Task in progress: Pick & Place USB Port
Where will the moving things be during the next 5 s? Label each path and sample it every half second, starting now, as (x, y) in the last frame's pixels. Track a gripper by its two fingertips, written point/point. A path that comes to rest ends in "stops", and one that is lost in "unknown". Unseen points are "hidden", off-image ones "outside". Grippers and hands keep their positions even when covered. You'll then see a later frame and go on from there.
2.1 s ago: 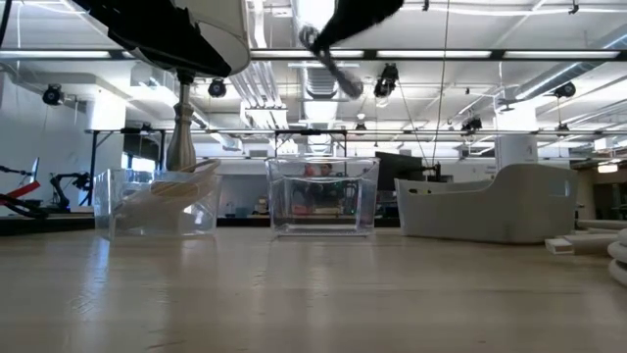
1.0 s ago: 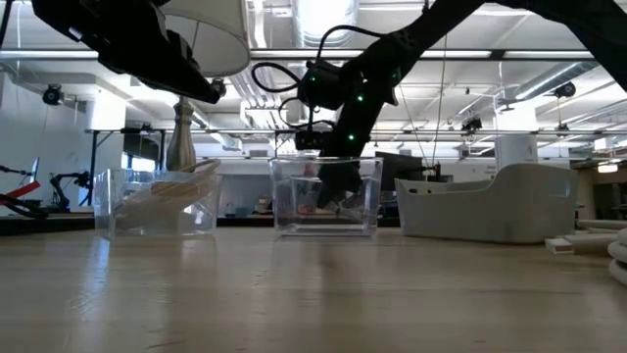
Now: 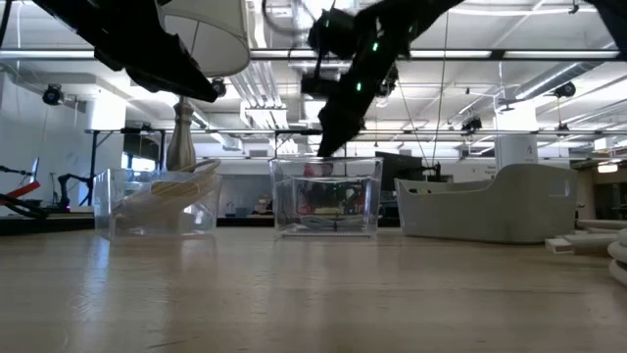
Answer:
thin white bundled cable: hidden hidden hidden hidden hidden hidden (213, 96) (224, 103) (236, 92) (253, 93) (279, 118)
robot's left gripper: (215, 94)/(209, 86) (138, 64)/(119, 36) outside outside outside (193, 111)/(192, 110) (212, 89)/(212, 89) (225, 103)/(225, 103) (243, 71)/(243, 71) (241, 76)/(241, 76) (240, 80)/(241, 79)
robot's right gripper: (317, 161)/(319, 158) (310, 73)/(312, 76) (309, 94)/(307, 95) (303, 124)/(299, 121) (267, 52)/(257, 68) (259, 34)/(249, 50) (271, 58)/(261, 70) (256, 24)/(244, 39) (269, 64)/(260, 72) (266, 70)/(264, 71) (296, 105)/(296, 106)

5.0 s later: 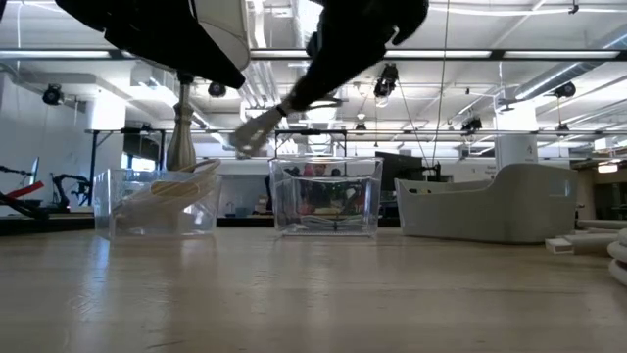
thin white bundled cable: (279, 118) (313, 83) (322, 152) (317, 192) (321, 217) (324, 223) stops
robot's left gripper: (240, 80)/(241, 79) (239, 84)/(239, 82) (238, 85)/(239, 82) (239, 84)/(240, 81) (239, 84)/(240, 80) (239, 84)/(240, 81) (240, 83)/(241, 80) (251, 88)/(254, 86) (270, 106)/(276, 107) (279, 105)/(285, 107) (279, 105)/(285, 107)
robot's right gripper: (296, 105)/(296, 106) (326, 75)/(326, 75) (327, 141)/(327, 141) (318, 191)/(318, 191) (318, 176)/(318, 176) (348, 109)/(347, 115) (429, 21)/(420, 41) outside outside outside outside

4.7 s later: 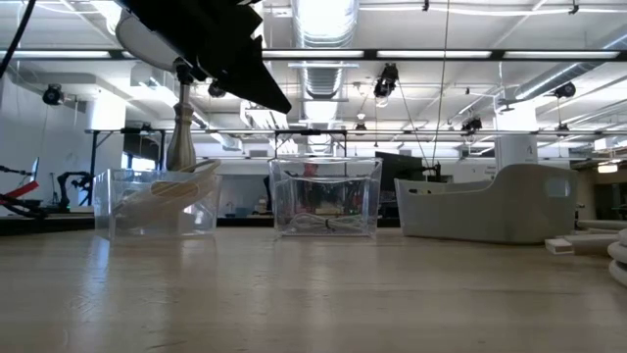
thin pink bundled cable: hidden hidden hidden hidden (570, 112) (400, 104) (329, 123) (332, 180) (330, 218) stops
robot's right gripper: outside outside outside outside (541, 108)/(541, 108) (389, 95)/(389, 95) (319, 110)/(319, 110) (321, 173)/(321, 173) (325, 204)/(326, 203) (321, 195)/(324, 194) (320, 140)/(323, 142)

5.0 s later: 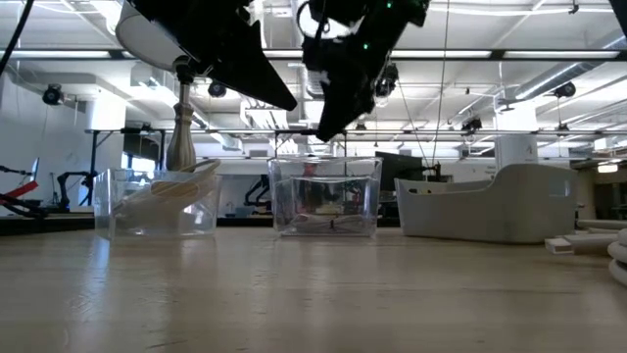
thick white coiled cable: (609, 233) (609, 233) (609, 233) (609, 233) (609, 233) (607, 230) (596, 212) (560, 103) (513, 122) (475, 143) (476, 174)
robot's right gripper: (320, 140)/(323, 142) (369, 100)/(373, 105) (468, 91)/(467, 98) outside outside outside outside (595, 78)/(590, 86) (485, 88)/(483, 92) (473, 158)/(474, 157) (462, 199)/(465, 197)

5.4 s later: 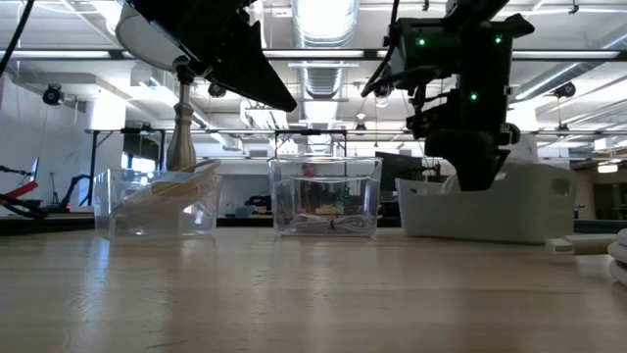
thick white coiled cable: (619, 255) (619, 255) (619, 255) (619, 255) (615, 253) (600, 245) (567, 158) (491, 124) (446, 135) (457, 140) (493, 161)
robot's left gripper: (287, 106)/(290, 106) (287, 106)/(290, 106) (287, 106)/(290, 105) (287, 106)/(290, 106) (295, 96)/(300, 94) stops
robot's right gripper: (469, 208)/(474, 205) (444, 188)/(451, 186) (447, 134)/(452, 138) outside/(623, 151) outside outside (624, 176)/(623, 176) (474, 89)/(475, 89) (453, 110)/(454, 110) (471, 117)/(471, 116) (511, 137)/(512, 136)

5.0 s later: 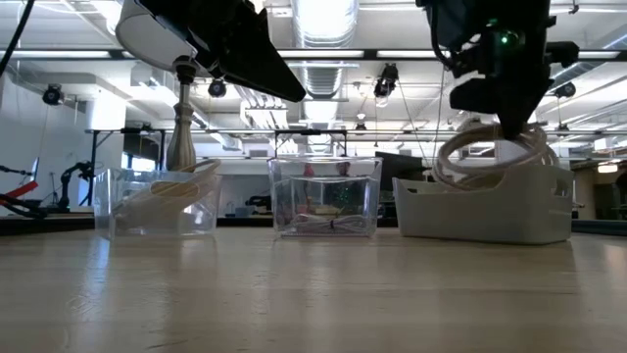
thick white coiled cable: (493, 161) (485, 178) (484, 180) stops
robot's left gripper: (295, 97)/(299, 95) (295, 97)/(299, 96) (295, 97)/(299, 96) (273, 59)/(275, 56) (213, 38)/(213, 33) (182, 51)/(176, 45) (164, 65)/(157, 59) (156, 59)/(149, 52) (164, 78)/(159, 73) (159, 107)/(151, 103) (145, 142)/(140, 141)
robot's right gripper: (511, 137)/(512, 136) (503, 161)/(506, 159) (479, 147)/(487, 141) (471, 109)/(473, 106) (450, 41)/(447, 49) (481, 65)/(476, 75) (499, 70)/(492, 79) (523, 40)/(510, 49) (500, 86)/(492, 92) (503, 95)/(494, 100) (497, 103)/(491, 105)

